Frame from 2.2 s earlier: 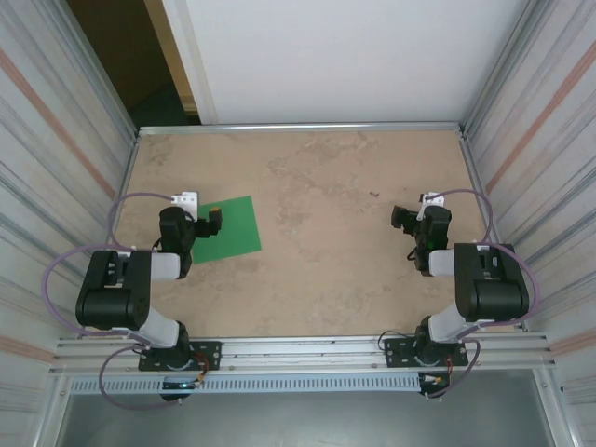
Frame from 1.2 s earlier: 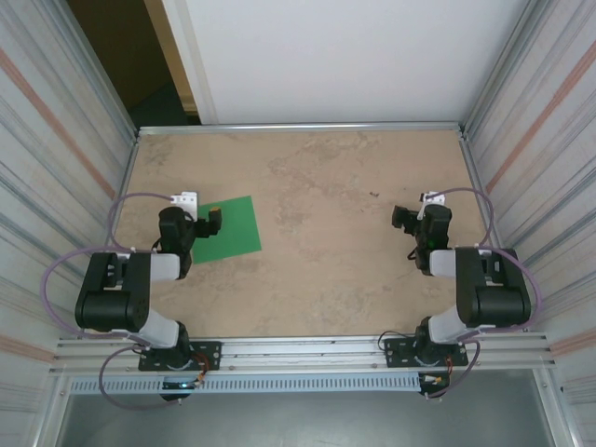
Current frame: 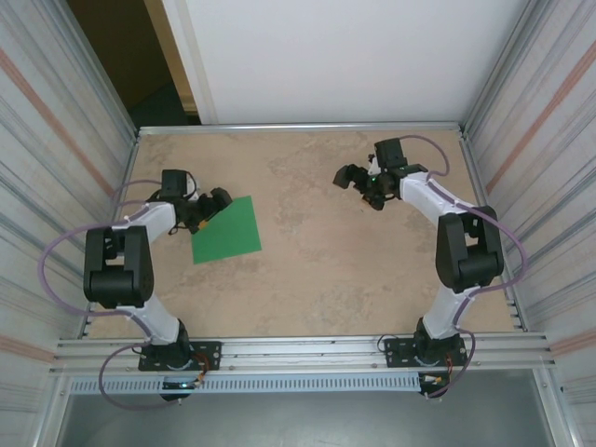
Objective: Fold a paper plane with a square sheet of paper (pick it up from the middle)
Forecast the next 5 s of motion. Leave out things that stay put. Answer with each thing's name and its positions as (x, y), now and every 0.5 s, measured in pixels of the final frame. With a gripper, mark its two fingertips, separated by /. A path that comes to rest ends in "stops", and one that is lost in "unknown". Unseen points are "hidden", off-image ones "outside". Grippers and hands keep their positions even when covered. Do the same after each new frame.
green paper sheet: (223, 229) (245, 234) (277, 245) (289, 250) (290, 250) (290, 250) (289, 247) (284, 245) (281, 242) (278, 236) (279, 214)
robot's left gripper: (209, 220)/(230, 203) (227, 228)/(248, 214) (273, 243)/(292, 231) (263, 242)/(281, 231) (264, 249)/(281, 239) (265, 251)/(282, 241) (265, 251)/(282, 240) (265, 250)/(283, 238) (269, 253)/(286, 244) (271, 249)/(278, 246) (271, 211)/(274, 209)
robot's right gripper: (337, 183)/(361, 198) (327, 191)/(351, 206) (321, 217)/(341, 228) (303, 231)/(317, 237) (305, 240)/(319, 245) (306, 244)/(319, 249) (302, 243)/(314, 247) (293, 242)/(302, 246) (289, 243)/(297, 247) (302, 233)/(310, 238) (303, 200)/(317, 212)

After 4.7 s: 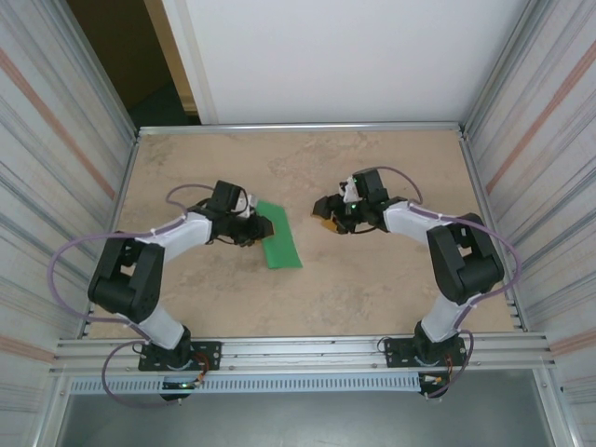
green paper sheet: (277, 234) (280, 201) (283, 197) (284, 198) (289, 195) (297, 206) (307, 220) (302, 223) (294, 224) (288, 225) (288, 226)
robot's left gripper: (269, 236)/(274, 234) (276, 203)/(279, 200) (278, 198)/(280, 196) (275, 203)/(276, 200) (269, 204)/(275, 196) (233, 204)/(246, 186) (240, 216)/(254, 198) (258, 231)/(275, 216) (266, 232)/(283, 222) (272, 228)/(286, 222) (270, 231)/(282, 227)
robot's right gripper: (311, 214)/(321, 223) (298, 193)/(311, 206) (281, 193)/(291, 204) (297, 188)/(301, 192) (304, 191)/(304, 191) (341, 170)/(341, 170) (304, 202)/(304, 202) (299, 212)/(299, 212) (295, 215)/(295, 216) (292, 219)/(293, 219) (291, 218)/(296, 221)

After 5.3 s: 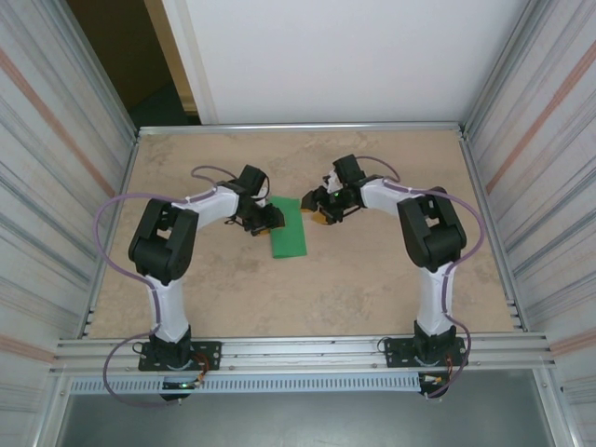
robot's left gripper: (270, 232)/(282, 228) (270, 234)/(285, 231) (270, 236)/(286, 234) (269, 238)/(286, 235) (269, 238)/(286, 235) (269, 238)/(286, 235) (269, 238)/(286, 235) (269, 238)/(286, 235) (269, 238)/(287, 235) (268, 228)/(287, 226) (292, 224)/(294, 223)
robot's right gripper: (301, 210)/(312, 217) (317, 211)/(333, 221) (320, 213)/(335, 222) (319, 216)/(333, 225) (317, 217)/(331, 225) (310, 218)/(320, 225) (300, 222)/(302, 224) (295, 227)/(296, 227) stops

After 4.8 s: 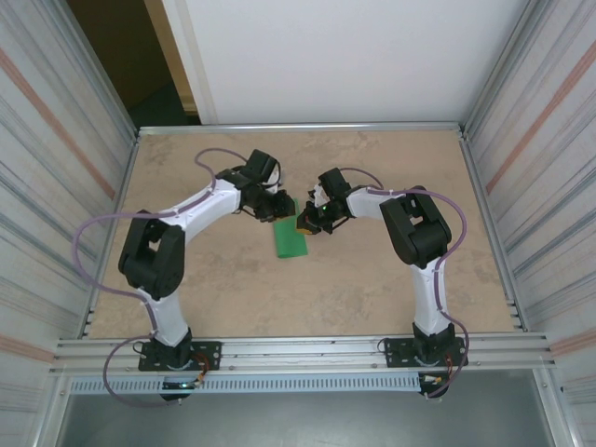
robot's left gripper: (288, 216)/(294, 215) (294, 226)/(295, 226) (292, 231)/(293, 231) (287, 234)/(287, 234) (259, 234)/(260, 234) (289, 227)/(289, 226) (258, 218)/(259, 218) (288, 223)/(289, 223) (259, 209)/(260, 209) (280, 207)/(281, 207) (279, 210)/(279, 210)

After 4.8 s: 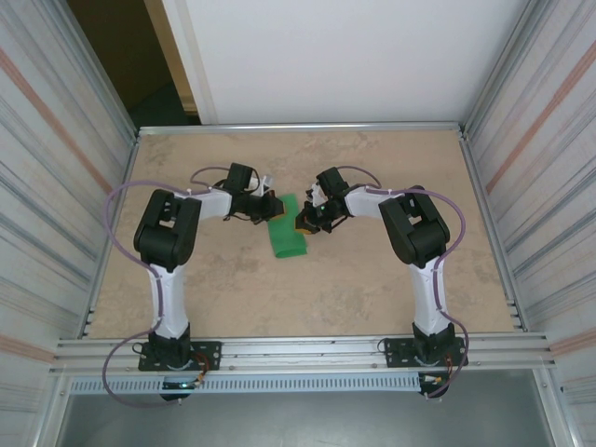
robot's left gripper: (285, 213)/(286, 212) (262, 199)/(262, 198) (269, 202)/(269, 202) (285, 235)/(286, 234) (282, 242)/(282, 242) (264, 241)/(264, 241) (289, 243)/(289, 243) (272, 259)/(273, 258) (282, 247)/(283, 247) (272, 262)/(273, 262) (281, 234)/(285, 231)
robot's right gripper: (297, 231)/(297, 231) (297, 231)/(297, 231) (297, 231)/(297, 231) (297, 231)/(297, 231) (297, 231)/(297, 231) (297, 231)/(298, 231) (298, 231)/(298, 232) (298, 231)/(298, 232) (298, 231)/(299, 232) (301, 233)/(302, 234) (307, 233)/(318, 239)

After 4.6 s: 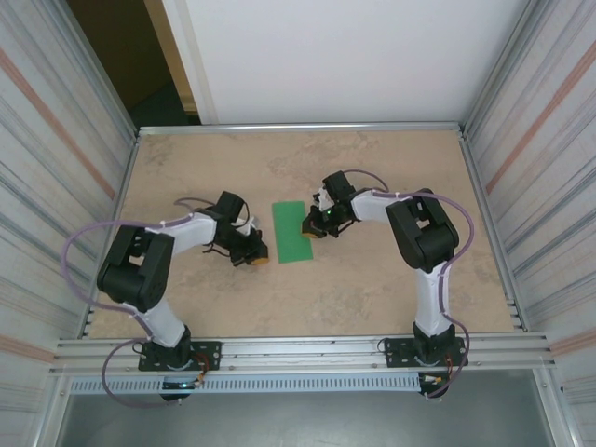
robot's left gripper: (269, 260)/(269, 259) (285, 231)/(290, 227) (289, 231)/(294, 227) (287, 237)/(292, 233) stops
robot's right gripper: (303, 234)/(303, 234) (310, 233)/(326, 241) (321, 240)/(336, 250) (318, 246)/(331, 253) (314, 254)/(326, 261) (315, 259)/(323, 264) (314, 256)/(320, 260) (313, 254)/(320, 258) (312, 255)/(320, 259) (309, 250)/(316, 254) (305, 247)/(313, 252)

